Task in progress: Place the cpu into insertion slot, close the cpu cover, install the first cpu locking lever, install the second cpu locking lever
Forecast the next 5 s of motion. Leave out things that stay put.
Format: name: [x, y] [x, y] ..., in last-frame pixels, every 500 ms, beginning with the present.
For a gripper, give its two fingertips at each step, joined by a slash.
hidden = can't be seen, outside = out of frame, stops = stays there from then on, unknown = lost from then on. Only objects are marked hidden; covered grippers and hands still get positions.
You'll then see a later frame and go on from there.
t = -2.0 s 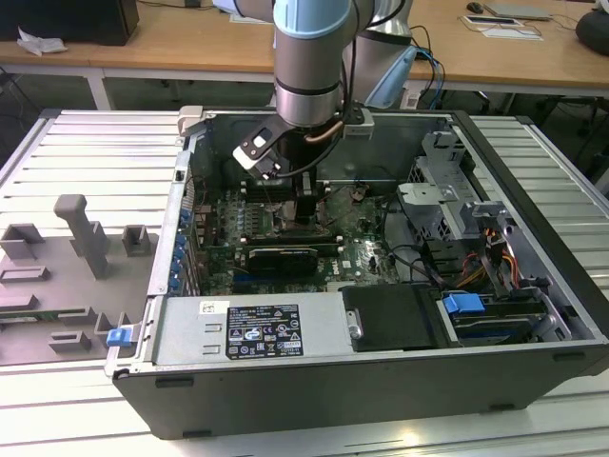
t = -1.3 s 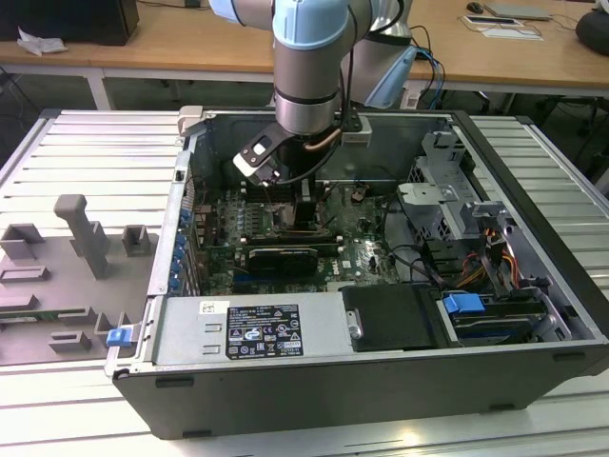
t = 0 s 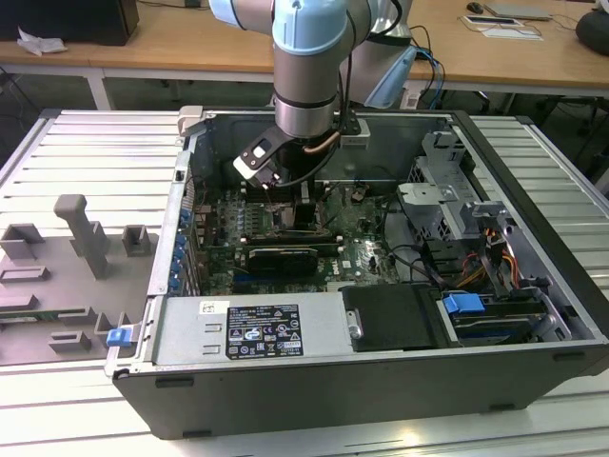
gripper: [301, 231]/[298, 212] [301, 232]/[298, 210] [301, 231]/[298, 209] [301, 229]/[298, 207] [300, 220]/[299, 214] [300, 216]/[300, 216] stops

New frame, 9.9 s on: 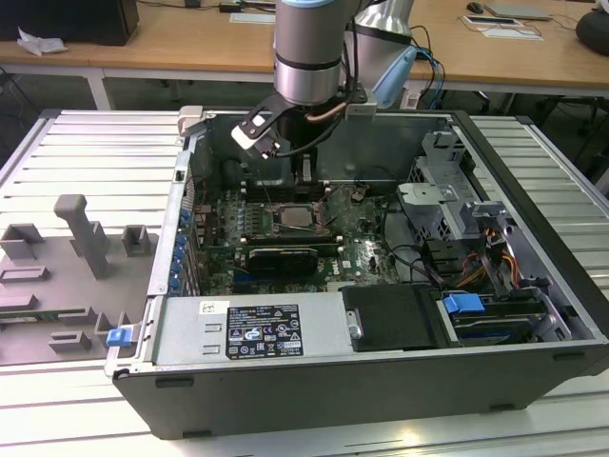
gripper: [301, 202]/[301, 202] [302, 194]/[302, 194] [308, 193]/[308, 192] [311, 188]/[311, 188] [314, 187]/[314, 187] [319, 187]/[319, 187] [321, 187]/[321, 187] [324, 187]/[324, 187] [328, 188]/[328, 187] [335, 188]/[335, 187] [343, 188]/[343, 187]

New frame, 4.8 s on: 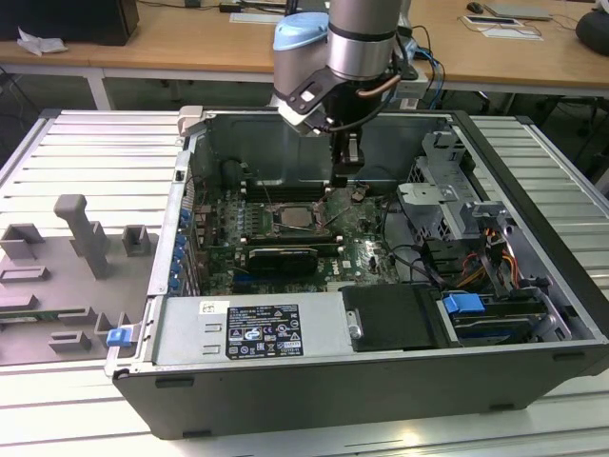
gripper: [339, 188]/[339, 187] [348, 188]/[348, 188] [352, 191]/[352, 190] [356, 192]/[356, 192] [361, 195]/[361, 194] [357, 198]/[357, 198] [353, 198]/[353, 198] [350, 198]/[350, 198] stops

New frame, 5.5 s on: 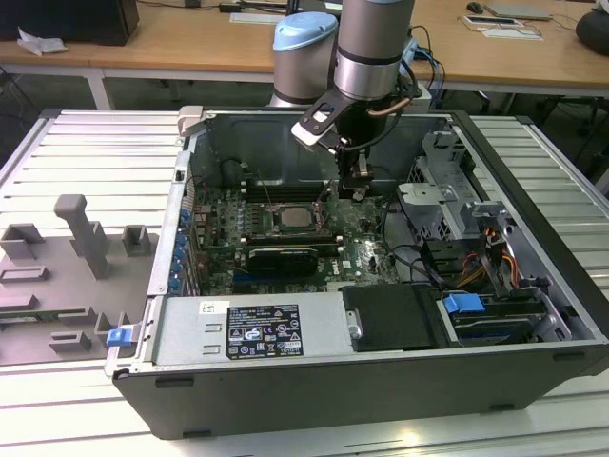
metal CPU socket cover: [322, 201] [321, 201] [319, 201] [318, 201] [316, 201] [313, 202] [309, 203] [305, 207] [299, 215] stops
gripper: [344, 199]/[344, 198] [343, 199]/[343, 198] [340, 199]/[340, 198] [338, 199]/[338, 198] [336, 199]/[336, 199] [334, 199]/[333, 199] [331, 199]/[331, 199] [328, 199]/[328, 199] [324, 200]/[324, 200] [316, 201]/[316, 200] [309, 201]/[309, 201]

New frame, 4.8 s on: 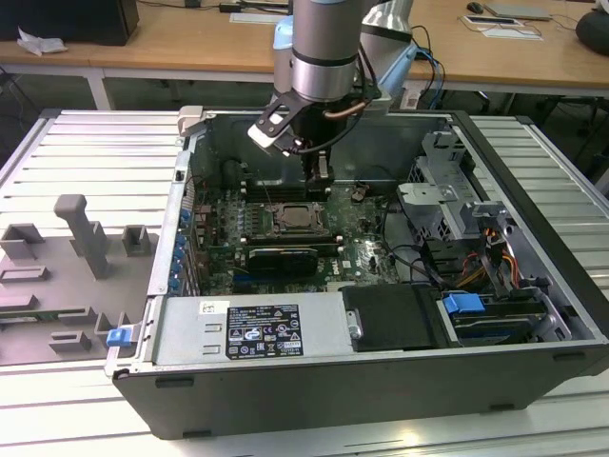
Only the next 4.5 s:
gripper: [311, 201]/[311, 201] [304, 202]/[304, 201] [298, 202]/[297, 202] [293, 203]/[293, 203] [289, 203]/[289, 203] [290, 195]/[290, 195] [290, 184]/[290, 184] [291, 174]/[291, 174] [291, 176]/[290, 175] [290, 180]/[290, 179]

